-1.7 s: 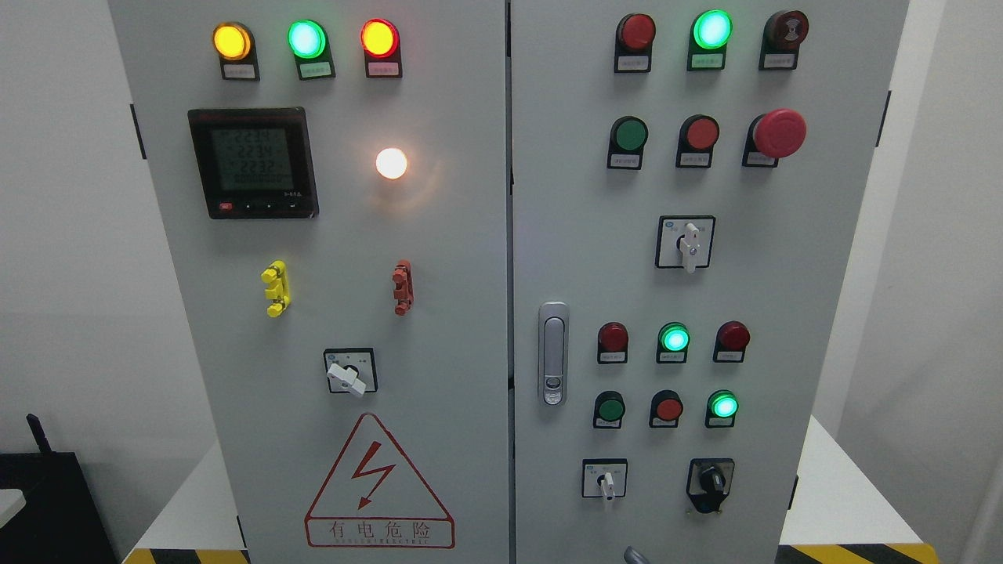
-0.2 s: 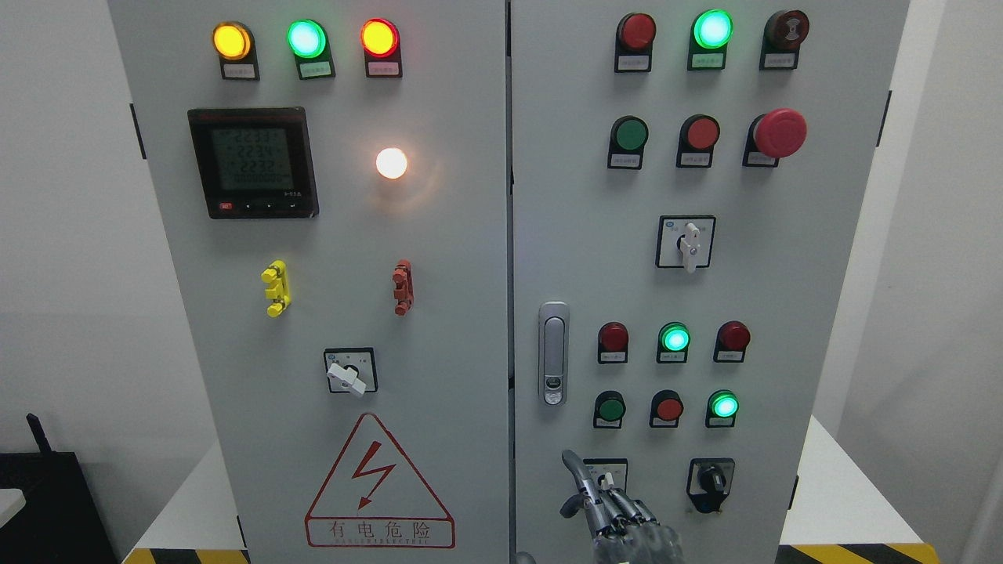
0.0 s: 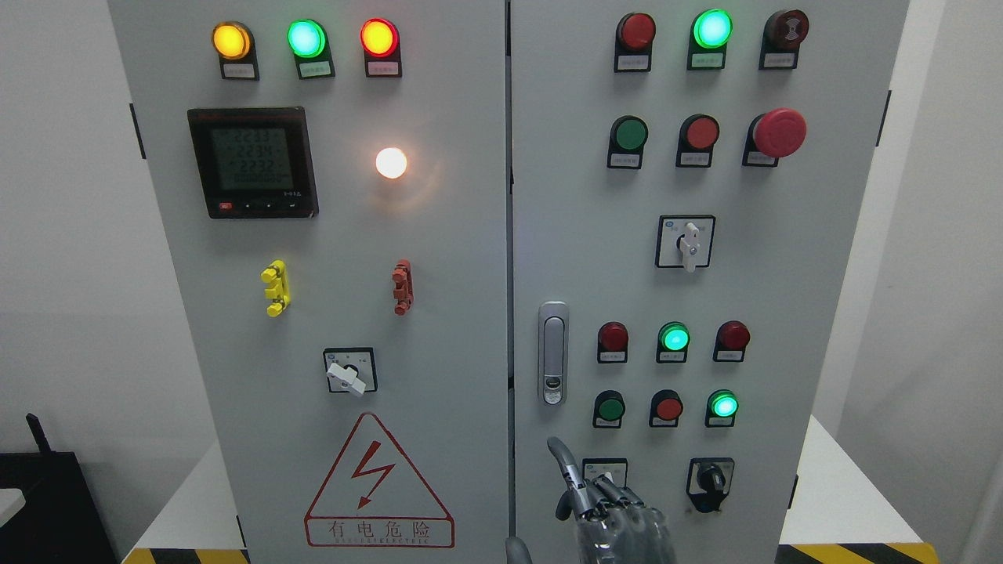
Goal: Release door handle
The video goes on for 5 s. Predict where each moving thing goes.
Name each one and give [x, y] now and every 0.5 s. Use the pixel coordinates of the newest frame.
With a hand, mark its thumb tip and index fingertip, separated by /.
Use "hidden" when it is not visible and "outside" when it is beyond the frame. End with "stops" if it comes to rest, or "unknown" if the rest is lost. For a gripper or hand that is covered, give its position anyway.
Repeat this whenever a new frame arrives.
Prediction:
grey robot hand: [514, 540]/[552, 442] [510, 508]/[545, 415] [510, 492]/[544, 402] [513, 487]/[547, 398] [515, 485]/[549, 396] [517, 483]/[550, 395] [518, 484]/[552, 396] [518, 487]/[552, 398] [520, 487]/[553, 400] [521, 485]/[555, 398] [524, 480]/[555, 403]

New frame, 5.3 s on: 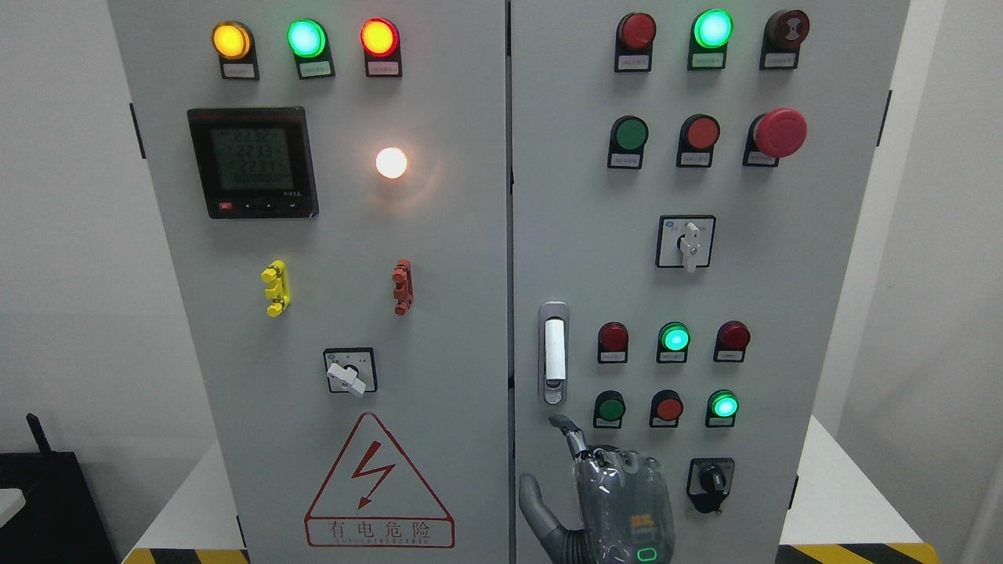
grey robot hand: [527, 478]/[553, 418] [531, 481]/[566, 457] [533, 472]/[580, 476] [526, 451]/[577, 461] [522, 431]/[578, 449] [521, 418]/[580, 438] [524, 400]/[581, 420] [531, 394]/[586, 413] [533, 387]/[588, 407] [532, 382]/[585, 403] [536, 379]/[586, 404]

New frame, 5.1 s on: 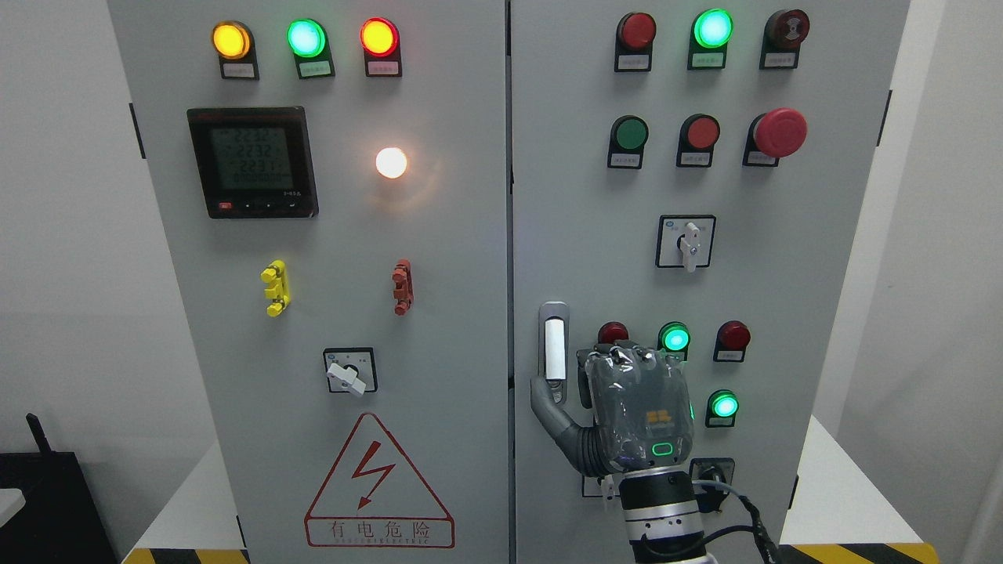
silver door handle: [555, 348] [555, 348] [556, 348] [558, 348] [563, 346] [566, 345] [570, 344] [572, 342] [574, 338] stops
grey robot hand: [538, 379]/[586, 404] [539, 380]/[587, 405] [540, 379]/[589, 406] [544, 376]/[592, 406] [553, 373]/[600, 407] [563, 373]/[610, 405] [572, 372]/[618, 402] [578, 367]/[623, 397] [585, 362]/[629, 393] stops

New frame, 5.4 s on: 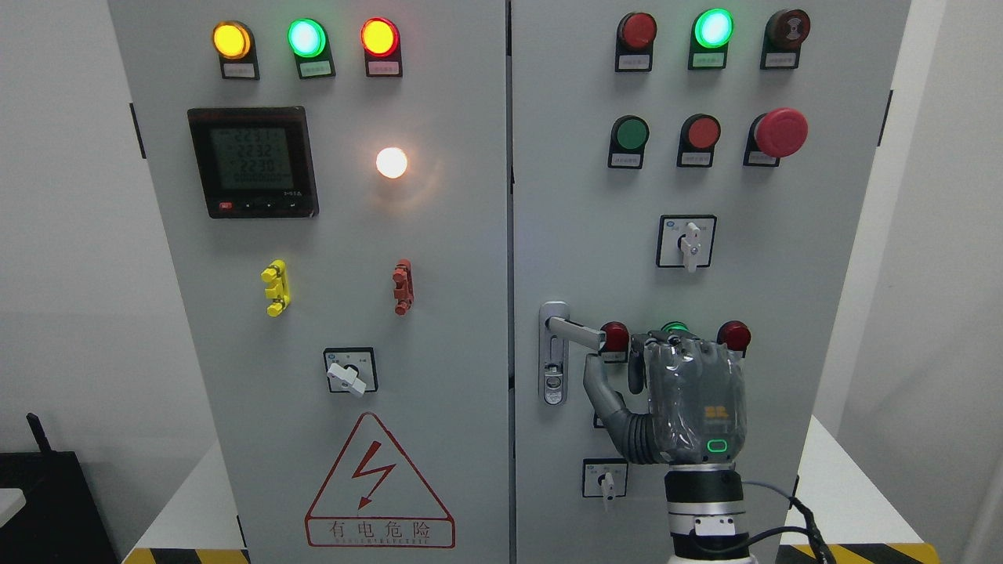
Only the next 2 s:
grey robot hand: [594, 356]/[636, 390] [617, 400]/[653, 421] [653, 425]/[678, 410] [687, 435]/[718, 364] [702, 441]/[743, 345]

